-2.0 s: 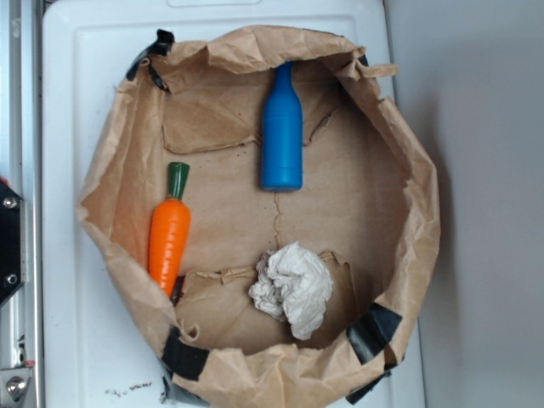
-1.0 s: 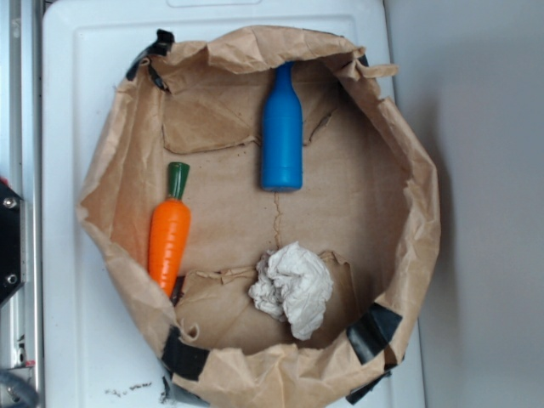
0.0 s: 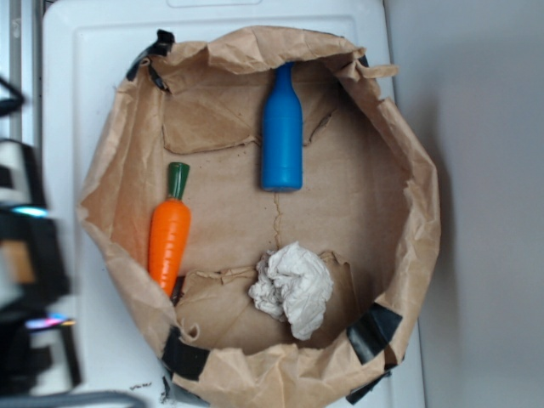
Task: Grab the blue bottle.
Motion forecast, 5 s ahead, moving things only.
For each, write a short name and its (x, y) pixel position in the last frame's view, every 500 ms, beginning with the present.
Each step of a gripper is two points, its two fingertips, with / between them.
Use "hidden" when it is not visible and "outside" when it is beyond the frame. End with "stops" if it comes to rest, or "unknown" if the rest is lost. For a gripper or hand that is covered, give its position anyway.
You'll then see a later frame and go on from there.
blue bottle: (282, 127) (282, 127) hidden hidden (282, 127) (282, 127) (282, 127) (302, 125) (307, 122) (291, 130) (270, 126)
black robot gripper: (44, 214)/(68, 321) (258, 184)/(274, 289) (228, 146)/(290, 224) (228, 143)/(290, 220) (245, 145)/(306, 209) (259, 133)/(323, 186) (269, 112)/(339, 156) (284, 125)/(351, 160) (293, 136)/(340, 160) (289, 164)/(313, 172) (279, 165)/(290, 172)

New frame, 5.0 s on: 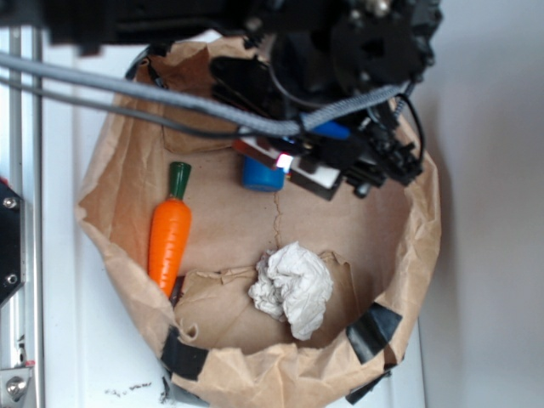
blue bottle: (270, 126) (270, 126) (270, 126) (273, 126) (284, 128) (280, 128) (280, 127) (280, 127) (280, 127) (286, 130) (292, 133)
black robot gripper: (279, 165)/(290, 172) (253, 166)/(275, 180) (240, 132)/(307, 165) (251, 144)/(320, 177) (301, 141)/(355, 171) (295, 157)/(317, 171) (279, 165)/(290, 171) (268, 148)/(297, 162) (250, 134)/(307, 158) (256, 148)/(315, 173) (263, 161)/(323, 189)

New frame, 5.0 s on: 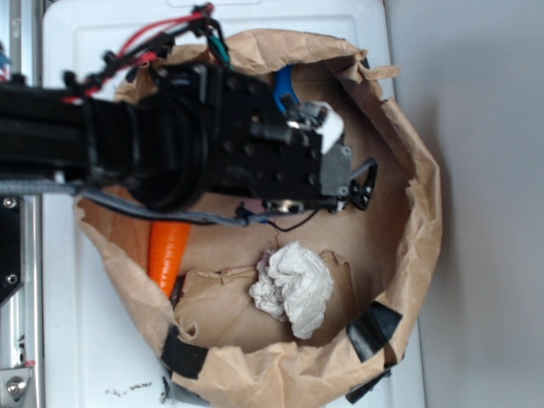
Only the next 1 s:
blue bottle: (292, 133) (290, 139) (258, 143)
black robot gripper: (263, 161)/(323, 189) (262, 178)/(311, 203) (216, 168)/(270, 205)

